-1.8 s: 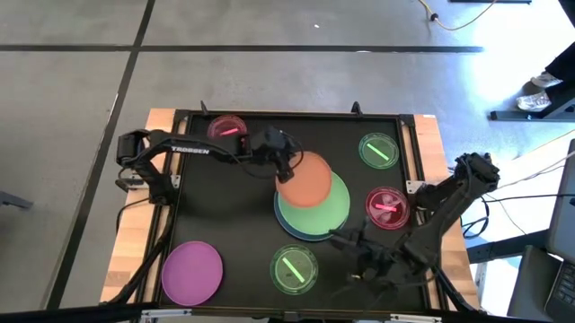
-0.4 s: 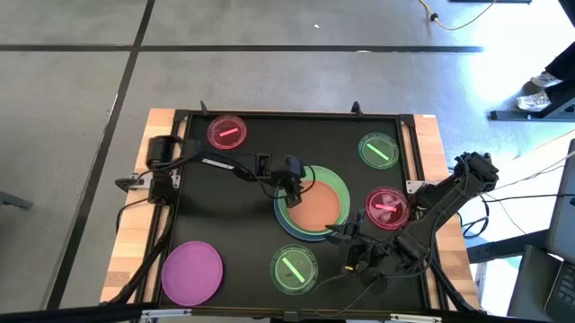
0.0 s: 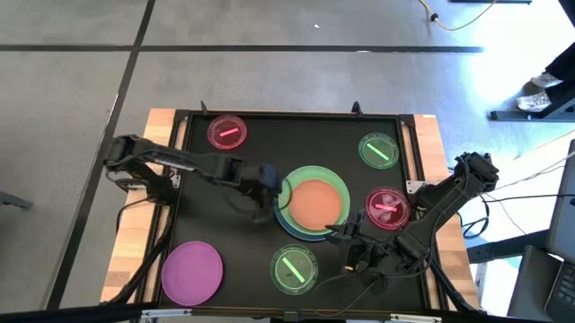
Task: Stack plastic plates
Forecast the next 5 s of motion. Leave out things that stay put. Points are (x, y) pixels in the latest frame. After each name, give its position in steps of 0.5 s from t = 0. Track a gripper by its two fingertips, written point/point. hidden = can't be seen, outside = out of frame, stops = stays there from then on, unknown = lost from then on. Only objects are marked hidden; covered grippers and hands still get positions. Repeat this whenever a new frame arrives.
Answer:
purple plate: (192, 273) (192, 273) (192, 273) (192, 273) (204, 275) (216, 276) (227, 278) (265, 249) (292, 219) (307, 203) (312, 203)
left gripper: (282, 191)/(272, 202) (243, 242)/(228, 249) (222, 252)/(208, 257) (214, 254)/(202, 257) (217, 254)/(208, 257) (221, 253)/(215, 256) (225, 253)/(221, 256) (255, 227)/(251, 230) (276, 200)/(273, 203) (290, 184)/(287, 188) (297, 183)/(292, 188)

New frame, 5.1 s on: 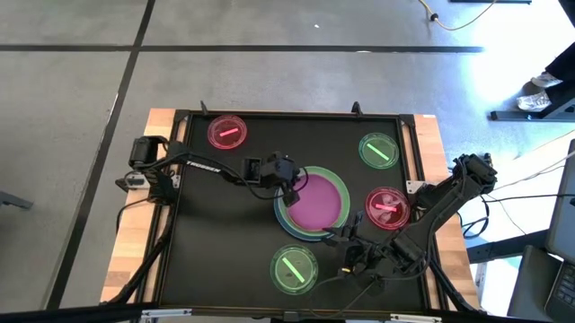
small translucent red plate: (387, 208) (387, 208) (387, 208) (387, 208) (388, 208) (388, 207) (386, 204) (382, 199) (362, 199) (331, 202) (317, 203)
left gripper: (298, 183)/(293, 188) (289, 201)/(283, 209) (280, 220)/(272, 230) (274, 231)/(267, 243) (275, 233)/(270, 243) stops
right gripper: (323, 228)/(321, 239) (324, 229)/(322, 240) (326, 230)/(324, 241) (334, 228)/(334, 237) (353, 220)/(354, 227) (371, 212)/(375, 218) (377, 209)/(381, 212) (375, 208)/(378, 211) (357, 212)/(359, 215) (329, 219)/(331, 222) (322, 228)/(323, 232)

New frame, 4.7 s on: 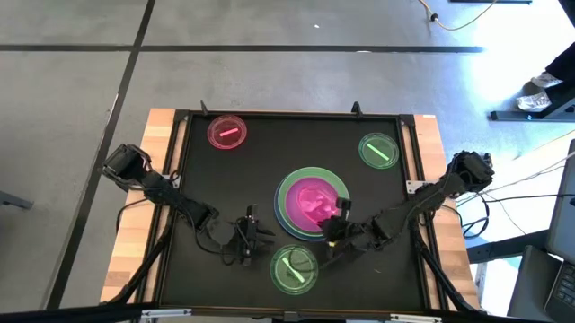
small translucent green plate: (294, 269) (294, 269) (294, 269) (294, 269) (294, 268) (294, 265) (294, 264) (293, 266) (309, 256) (316, 224) (314, 209)
right gripper: (318, 223)/(320, 225) (325, 231)/(326, 237) (332, 240)/(332, 249) (340, 249)/(338, 260) (319, 268)/(318, 277) (313, 272)/(312, 277) (307, 278)/(307, 281) (306, 284)/(305, 286) (320, 275)/(319, 278) (319, 246)/(318, 249) (311, 230)/(310, 233)

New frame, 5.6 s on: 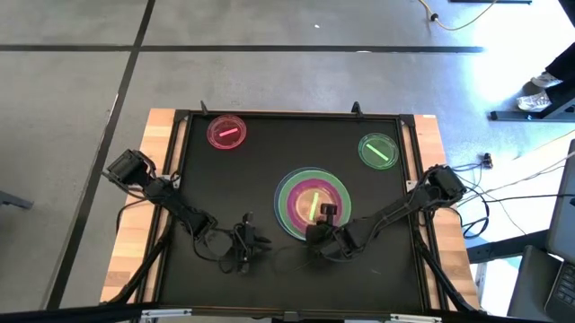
small translucent green plate: (378, 151) (378, 151) (378, 151) (378, 151) (378, 151) (378, 151) (378, 150) (380, 150) (379, 151) (366, 154) (343, 169)
right gripper: (309, 226)/(307, 230) (314, 223)/(307, 230) (341, 211)/(335, 222) (359, 187)/(352, 196) (370, 166)/(359, 173) (373, 160)/(361, 165) (373, 156)/(363, 161) (371, 156)/(365, 160) (367, 157)/(365, 159) (357, 163)/(354, 165) (341, 184)/(339, 186)

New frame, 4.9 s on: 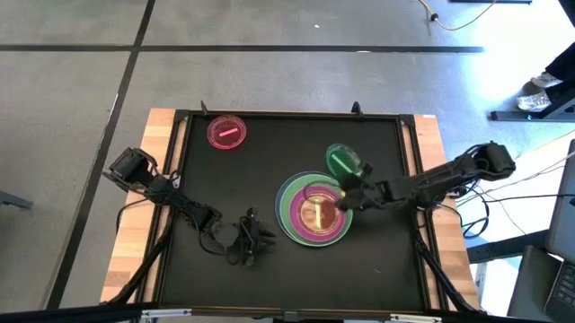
small translucent red plate: (318, 214) (318, 214) (318, 214) (318, 214) (318, 214) (317, 206) (316, 202) stops
small translucent green plate: (318, 214) (318, 214) (318, 214) (318, 214) (318, 214) (317, 205) stops
small translucent green plate: (345, 163) (333, 190) (323, 214) (322, 211) (322, 211) (319, 203) stops
small translucent red plate: (226, 132) (226, 132) (226, 132) (226, 132) (226, 132) (226, 132) (227, 132) (229, 133) (245, 145) (283, 172) (306, 190)
left gripper: (277, 236)/(275, 243) (274, 232)/(273, 239) (272, 227)/(271, 234) (265, 209)/(264, 216) (259, 174)/(261, 181) (238, 150)/(247, 152) (226, 139)/(236, 140) (227, 142)/(231, 144) (238, 155)/(240, 158) (272, 187)/(274, 190) (298, 206)/(298, 209)
right gripper: (342, 178)/(341, 180) (336, 207)/(335, 210) (330, 232)/(331, 235) (325, 221)/(324, 231) (325, 220)/(324, 231) (327, 210)/(325, 220) (328, 208)/(325, 218) (326, 219)/(325, 231) (326, 233)/(326, 246) (325, 238)/(327, 251) (326, 243)/(328, 256)

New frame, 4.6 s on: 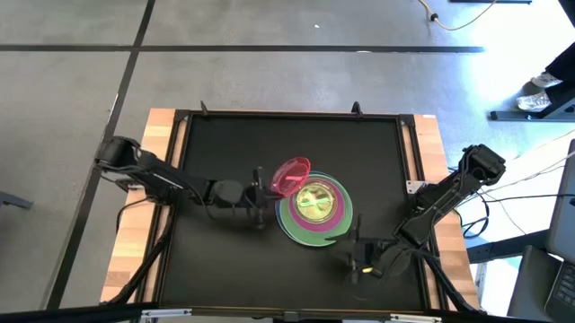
small translucent red plate: (290, 178) (310, 193) (315, 199) stops
left gripper: (279, 193)/(281, 196) (303, 209)/(302, 212) (303, 213)/(301, 220) (284, 204)/(283, 213) (268, 194)/(267, 201) (257, 187)/(256, 191) (243, 181)/(243, 183) (234, 178)/(234, 180) (228, 175)/(228, 177) stops
right gripper: (325, 239)/(327, 252) (327, 245)/(329, 257) (326, 243)/(328, 255) (320, 235)/(321, 247) (329, 216)/(330, 225) (350, 192)/(351, 196) (360, 177)/(360, 180) (363, 176)/(363, 178) (364, 176)/(364, 177) (361, 177)/(361, 179) (360, 180)/(360, 182)

